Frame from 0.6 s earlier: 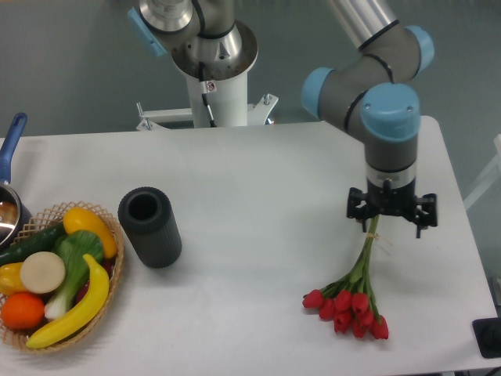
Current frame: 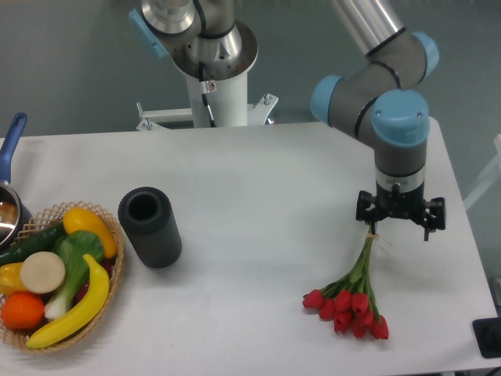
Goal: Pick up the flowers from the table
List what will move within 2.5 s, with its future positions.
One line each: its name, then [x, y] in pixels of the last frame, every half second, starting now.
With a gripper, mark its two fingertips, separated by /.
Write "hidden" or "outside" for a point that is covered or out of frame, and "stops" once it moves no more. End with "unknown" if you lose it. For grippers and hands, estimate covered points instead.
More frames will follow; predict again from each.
bouquet of red tulips: [355, 291] [355, 291] [355, 291] [355, 291] [356, 282] [376, 266]
robot gripper: [373, 233]/[426, 240] [359, 246]/[408, 254] [344, 258]/[391, 269] [346, 271]/[378, 280] [353, 267]/[370, 271] [374, 253]/[388, 256]

